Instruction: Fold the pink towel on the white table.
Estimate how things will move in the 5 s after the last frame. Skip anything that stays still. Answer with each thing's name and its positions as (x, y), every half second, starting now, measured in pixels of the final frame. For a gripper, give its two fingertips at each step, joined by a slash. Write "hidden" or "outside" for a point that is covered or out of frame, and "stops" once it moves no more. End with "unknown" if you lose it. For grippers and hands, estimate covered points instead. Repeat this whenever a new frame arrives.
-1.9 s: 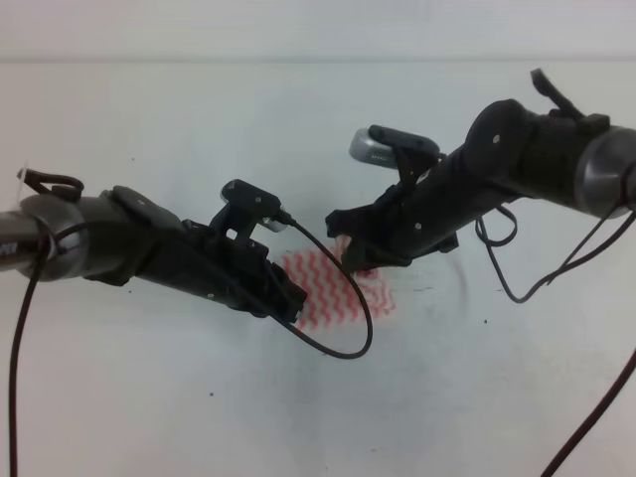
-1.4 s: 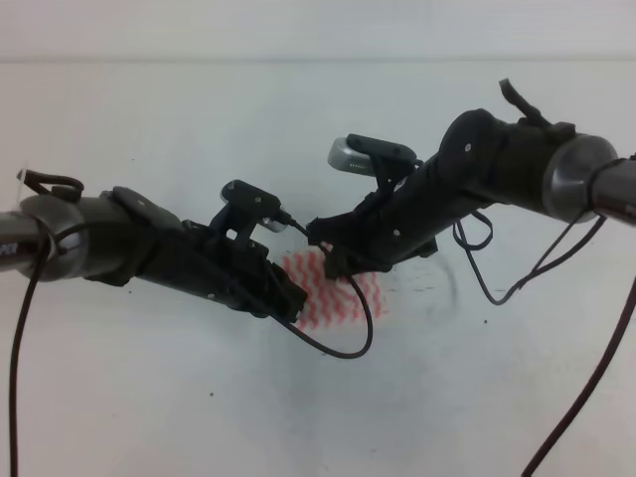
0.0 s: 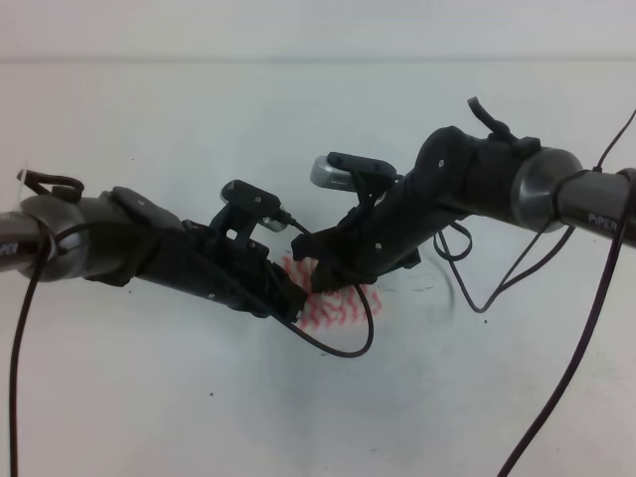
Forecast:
robot's left gripper: (302, 317)/(302, 317) (302, 317)/(302, 317) (299, 308)/(300, 308) (275, 284)/(275, 284) (265, 267)/(265, 267) (266, 264)/(267, 264) (266, 256)/(266, 256) (267, 256)/(267, 256) (279, 251)/(279, 251) (309, 276)/(309, 276) (303, 275)/(303, 275)
robot's right gripper: (315, 282)/(316, 282) (315, 280)/(316, 281) (306, 280)/(324, 282) (295, 283)/(321, 288) (280, 299)/(305, 305) (295, 285)/(310, 287) (310, 300)/(313, 300) (305, 316)/(307, 317) (316, 310)/(316, 310) (349, 280)/(349, 280) (350, 278)/(350, 278)

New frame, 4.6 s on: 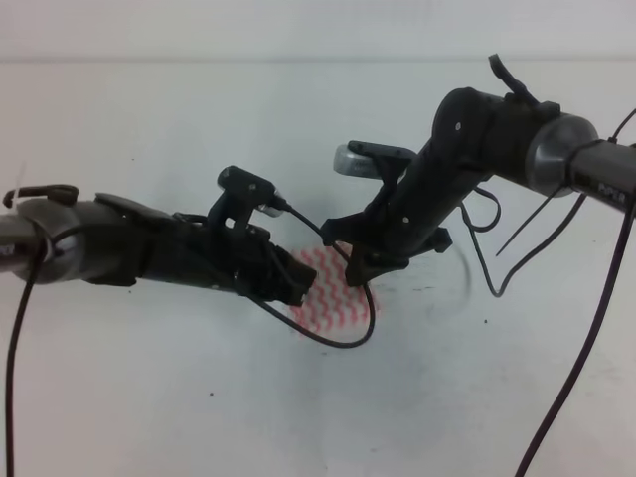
pink zigzag towel: (329, 289) (329, 289) (329, 289) (330, 289) (331, 288) (331, 288) (331, 287) (340, 293) (350, 298) (357, 301) (357, 301)
robot's left gripper: (311, 281)/(311, 281) (300, 270)/(300, 270) (290, 260)/(290, 260) (317, 245)/(317, 245) (327, 272)/(327, 272) (329, 270)/(329, 270) (347, 248)/(347, 248) (366, 286)/(367, 287) (386, 298)/(387, 299) (367, 243)/(367, 243) (270, 190)/(270, 190)
robot's right gripper: (350, 279)/(351, 279) (349, 278)/(350, 278) (350, 277)/(350, 277) (366, 269)/(367, 269) (365, 288)/(365, 288) (366, 303)/(366, 303) (382, 255)/(382, 255) (402, 239)/(402, 239) (403, 239)/(403, 239) (407, 225)/(407, 225) (443, 157)/(443, 157)

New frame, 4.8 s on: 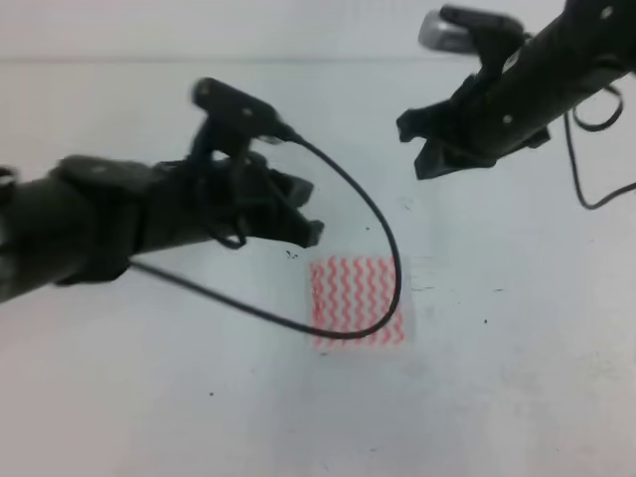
robot's left gripper: (316, 197)/(316, 197) (187, 207)/(187, 207) (47, 334)/(48, 335) (7, 405)/(8, 405) (5, 408)/(5, 408) (5, 408)/(5, 408) (1, 405)/(1, 405) outside outside outside outside
robot's right gripper: (421, 181)/(421, 181) (508, 148)/(508, 148) outside outside outside outside outside outside stops

